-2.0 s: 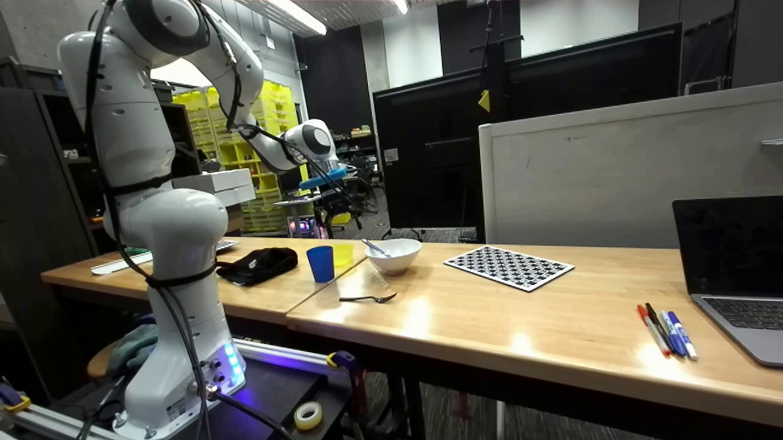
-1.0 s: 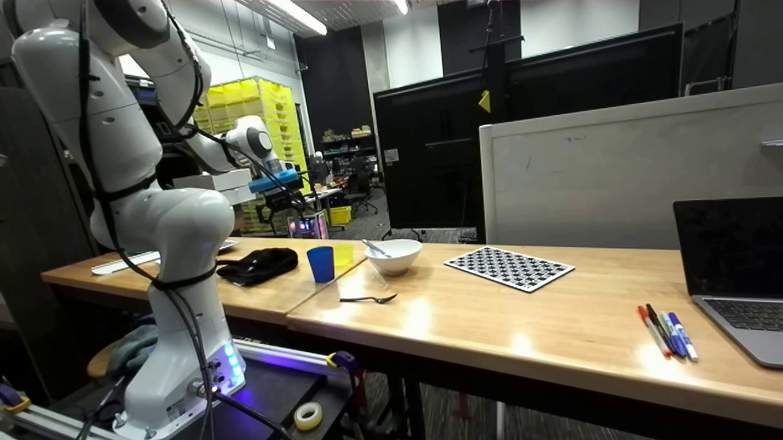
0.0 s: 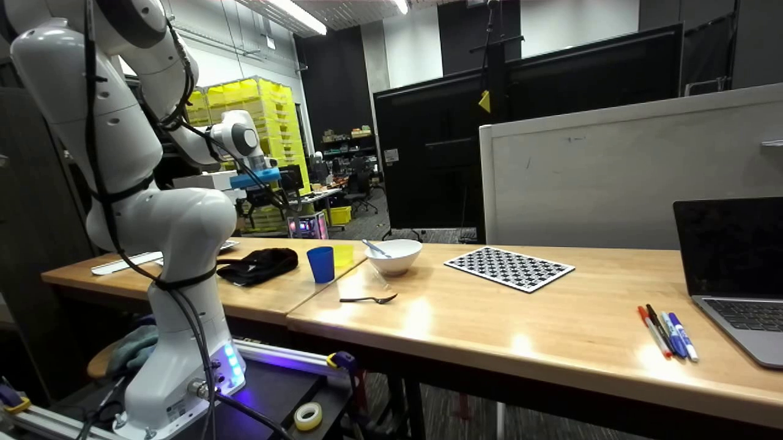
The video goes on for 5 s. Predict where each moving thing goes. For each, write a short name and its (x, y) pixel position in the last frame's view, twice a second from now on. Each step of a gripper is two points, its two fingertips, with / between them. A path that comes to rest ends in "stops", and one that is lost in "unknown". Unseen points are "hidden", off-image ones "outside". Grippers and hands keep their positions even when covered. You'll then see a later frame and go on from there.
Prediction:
gripper: (283, 221)/(256, 227) (285, 223)/(258, 229) (285, 230)/(258, 236) (269, 234)/(242, 238) (264, 244)/(237, 247) (268, 255)/(242, 257) (262, 261)/(246, 262) (253, 262)/(252, 262) (253, 264)/(253, 264) (258, 264)/(257, 264) (270, 262)/(269, 262)

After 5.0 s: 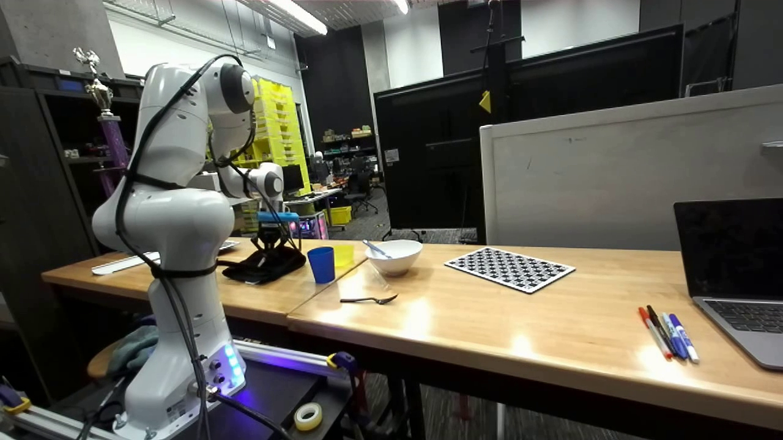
black cloth: (266, 265) (278, 265) (289, 266) (299, 266) (306, 269) (312, 271) (316, 272) (316, 273) (304, 271) (284, 269) (267, 268)
blue cup: (321, 264) (321, 264) (322, 264) (325, 265) (333, 266) (343, 268) (349, 269) stops
yellow cup: (343, 255) (345, 255) (348, 255) (353, 255) (357, 255) (360, 255) stops
gripper: (270, 262)/(269, 262) (285, 261)/(284, 261) (297, 261)/(297, 261) (306, 262)/(306, 262) (314, 265)/(313, 265) (321, 267)/(321, 267) (327, 269)/(326, 269) (326, 269)/(326, 269) (312, 268)/(311, 268) (286, 268)/(285, 268) (270, 267)/(269, 267)

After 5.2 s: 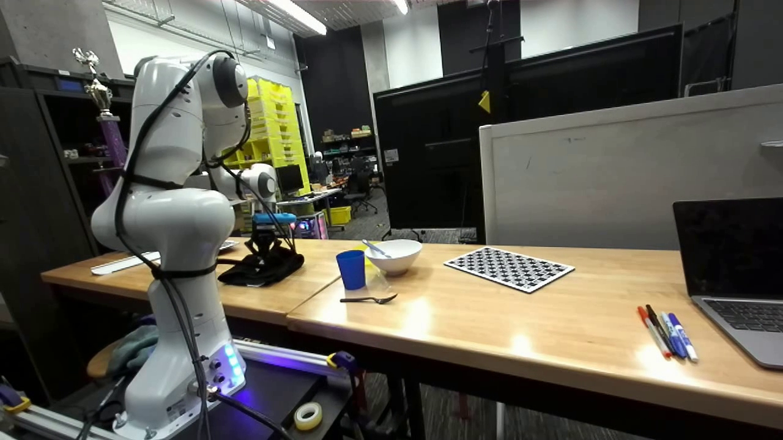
black cloth: (262, 268) (254, 266) (243, 263) (234, 261) (228, 260) (225, 258) (228, 256) (234, 254) (241, 252) (249, 251) (258, 249)
gripper: (265, 266)/(265, 266) (256, 264)/(255, 264) (246, 263)/(245, 263) (237, 262)/(236, 262) (228, 261)/(227, 261) (225, 260)/(225, 260) (229, 257)/(229, 257) (235, 255)/(234, 255) (243, 252)/(242, 252) (250, 250)/(250, 250) (260, 248)/(260, 248)

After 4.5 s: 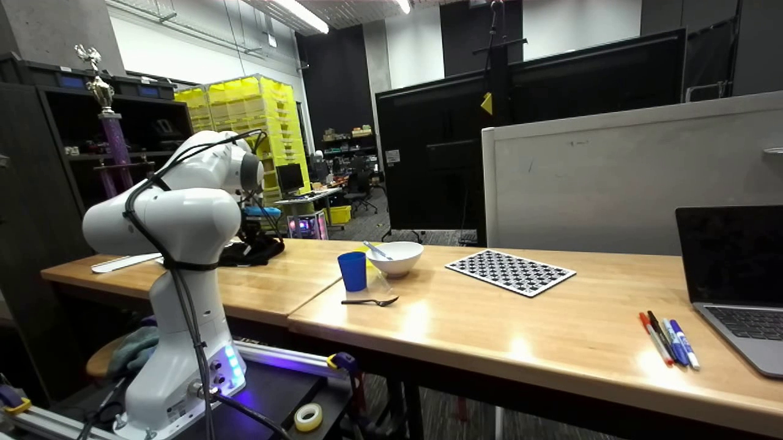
black cloth: (250, 251) (259, 249) (271, 248) (284, 247) (297, 247) (309, 249) (316, 254) (323, 260) (330, 266) (336, 269) (341, 272)
gripper: (251, 249)/(251, 249) (261, 248)/(261, 248) (273, 246)/(273, 246) (286, 244)/(286, 244) (298, 244)/(298, 244) (310, 247)/(310, 247) (321, 252)/(321, 252) (330, 258)/(329, 258) (337, 264)/(337, 264) (345, 267)/(345, 267) (351, 269)/(351, 269)

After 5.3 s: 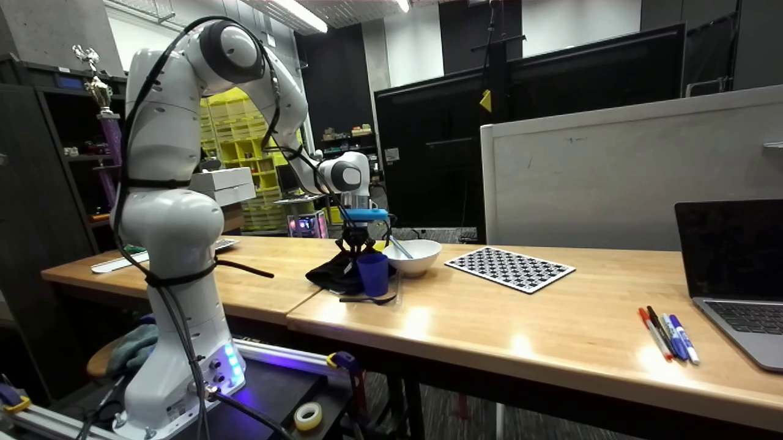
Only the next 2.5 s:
black cloth: (346, 274) (354, 275) (357, 276) stops
blue cup: (373, 275) (382, 278) (385, 279) stops
white bowl with utensil: (412, 257) (424, 257) (428, 257) stops
clear plastic utensil: (399, 290) (406, 295) (409, 297) stops
gripper: (356, 270)/(356, 270) (364, 273)/(364, 273) (367, 273)/(366, 274) (372, 273)/(362, 274) (381, 262)/(358, 265) (372, 236)/(344, 242)

